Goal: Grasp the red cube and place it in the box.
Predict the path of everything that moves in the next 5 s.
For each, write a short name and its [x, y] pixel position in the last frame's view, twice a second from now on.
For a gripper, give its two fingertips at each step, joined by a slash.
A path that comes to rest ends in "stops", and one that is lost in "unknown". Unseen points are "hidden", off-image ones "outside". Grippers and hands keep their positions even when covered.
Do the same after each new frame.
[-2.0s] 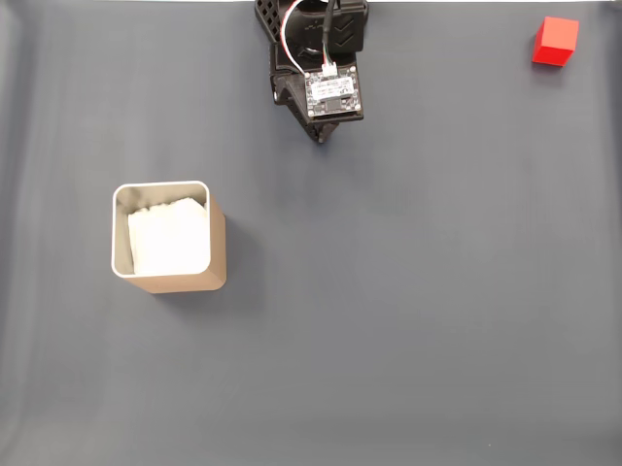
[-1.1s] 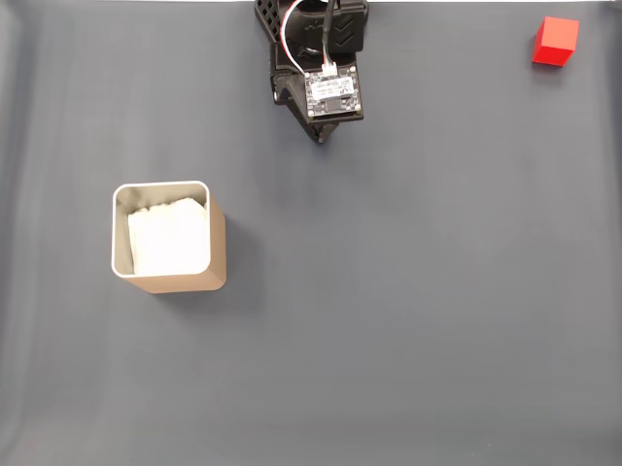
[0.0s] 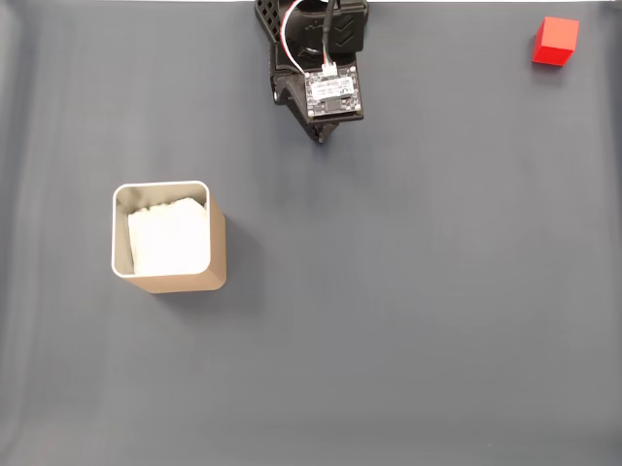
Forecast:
black robot gripper: [318, 142]/[323, 142] [318, 142]/[323, 142] [318, 142]/[323, 142] [316, 141]/[321, 141] [312, 138]/[317, 138] [305, 150]/[311, 151] [311, 160]/[317, 161] [326, 162]/[333, 163] [340, 163]/[349, 165] [404, 110]/[416, 106] [445, 73]/[460, 59]

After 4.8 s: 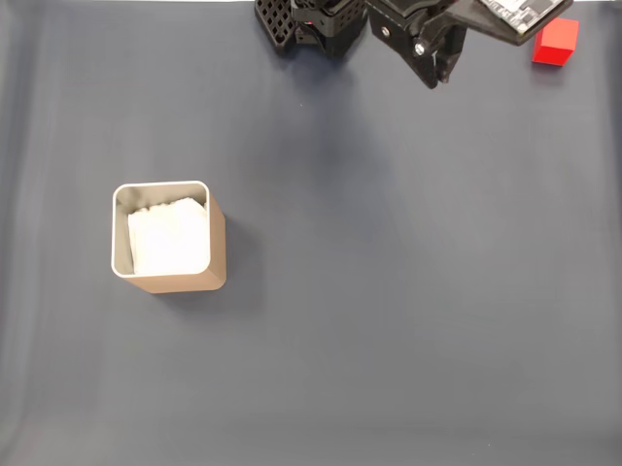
black robot gripper: [432, 86]/[445, 81] [463, 53]/[483, 26] [474, 38]/[498, 0] [494, 36]/[516, 0] [513, 37]/[534, 0] [523, 50]/[543, 0] [527, 68]/[548, 1] [533, 77]/[554, 3] [541, 79]/[559, 5] [547, 82]/[564, 7] [551, 79]/[567, 6]

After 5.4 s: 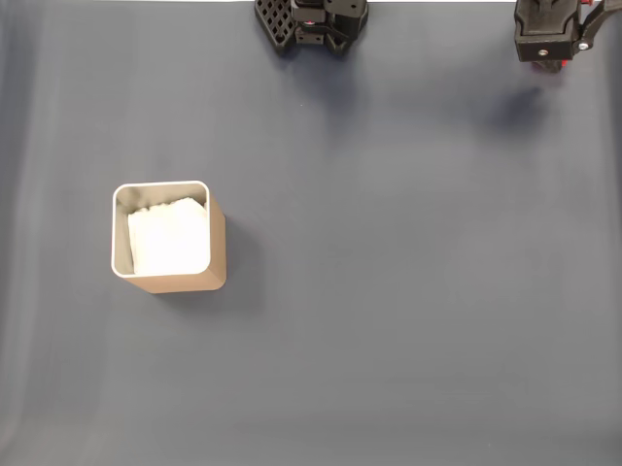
red cube: [555, 41] [554, 44] [552, 55] [549, 54] [529, 80] [476, 117] [405, 148] [334, 180] [244, 211] [164, 236] [142, 231]
black robot gripper: [555, 72]/[570, 3] [554, 70]/[566, 17] [554, 70]/[562, 34] [550, 69]/[559, 33] [526, 95]/[542, 61] [465, 128]/[493, 105] [387, 155]/[429, 144] [309, 182]/[364, 184] [219, 204]/[271, 223] [139, 220]/[187, 253] [117, 215]/[161, 250]

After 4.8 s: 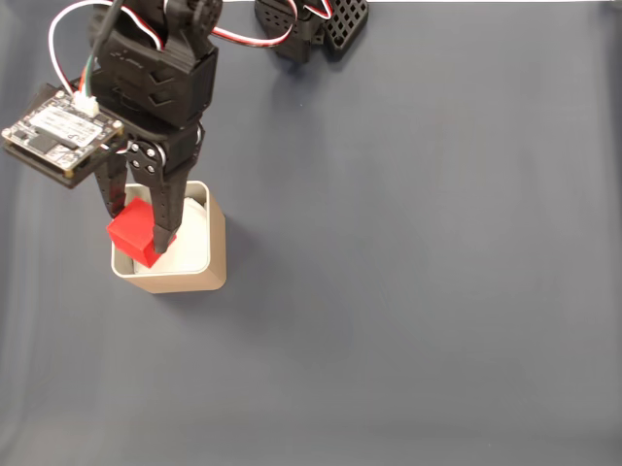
red cube: [141, 232] [145, 229] [153, 227] [175, 250] [177, 249] [174, 243] stops
black robot gripper: [115, 216]/[160, 251] [120, 214]/[161, 249] [127, 213]/[170, 245] [128, 214]/[198, 251] [126, 215]/[223, 253] [131, 215]/[242, 252] [170, 215]/[244, 240] [208, 215]/[246, 229] [249, 206]/[258, 209] [292, 164]/[301, 167] [302, 150]/[309, 151]

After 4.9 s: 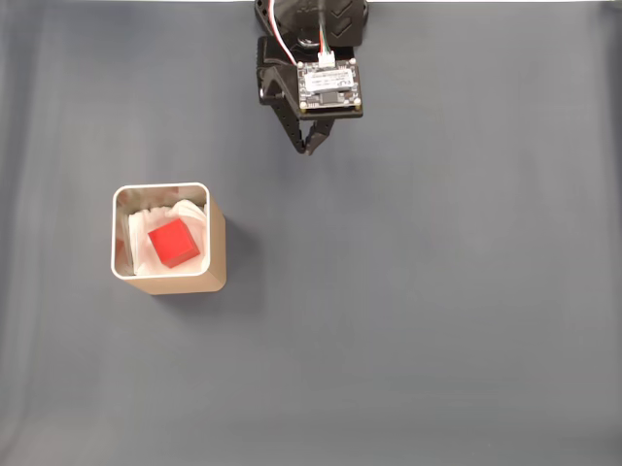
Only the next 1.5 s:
black robot gripper: [301, 151]/[309, 153] [303, 143]/[310, 143] [305, 137]/[311, 137] [306, 136]/[312, 136]

